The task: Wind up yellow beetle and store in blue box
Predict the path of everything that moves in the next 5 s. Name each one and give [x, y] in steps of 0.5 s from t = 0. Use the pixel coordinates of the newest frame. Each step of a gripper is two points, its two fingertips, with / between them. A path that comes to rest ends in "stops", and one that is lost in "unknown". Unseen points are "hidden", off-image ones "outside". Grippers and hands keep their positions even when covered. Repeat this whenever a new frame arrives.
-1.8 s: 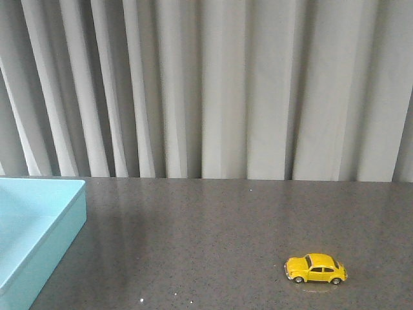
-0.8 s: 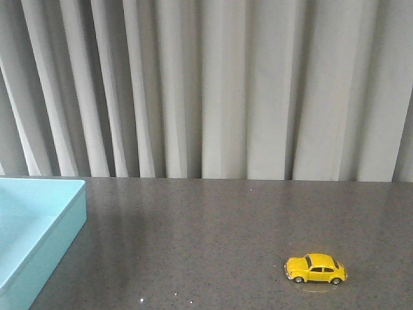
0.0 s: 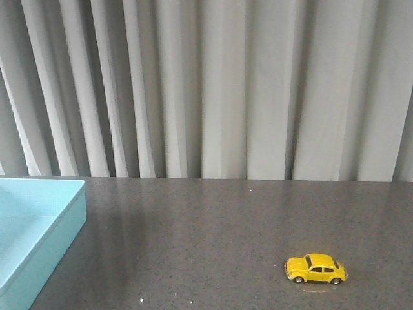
robot's right gripper: outside outside outside outside outside outside outside [340, 249]/[377, 247] [323, 246]/[357, 246] [314, 257]/[347, 258] [304, 263]/[335, 264]

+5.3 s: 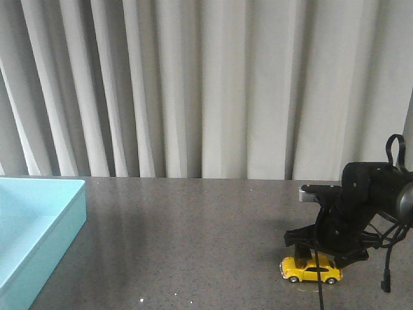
yellow toy beetle car: [311, 269] [346, 268] [381, 268] [404, 266] [406, 263] [408, 260] [359, 262] [204, 268] [85, 274] stops
robot's left gripper: outside outside outside outside outside outside outside outside outside outside [52, 230]/[62, 259]
robot's right gripper: [303, 264]/[334, 265] [308, 265]/[338, 268] [371, 265]/[404, 270] outside outside outside outside [390, 287]/outside outside stops

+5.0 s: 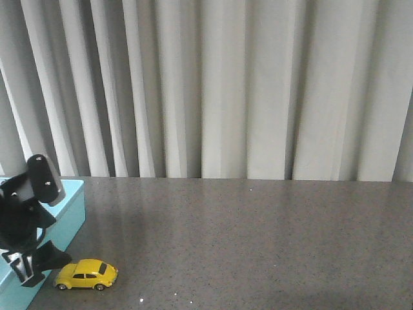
yellow toy beetle car: [86, 274] [86, 274] [86, 275] [89, 261] [95, 236] [18, 205] [4, 225] [7, 255] stops
robot's left gripper: [52, 230]/[63, 259] [93, 248]/[94, 276] [99, 261]/[100, 286] [96, 270]/[96, 288] [105, 228]/[109, 245] [17, 195]/[36, 202] outside/[15, 234] outside/[17, 249] outside/[17, 250] outside/[9, 197] [21, 172]/[51, 179]

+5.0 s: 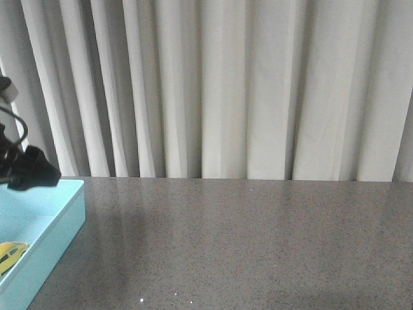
robot's left gripper: [21, 173]/[51, 179] outside outside outside outside outside outside stops

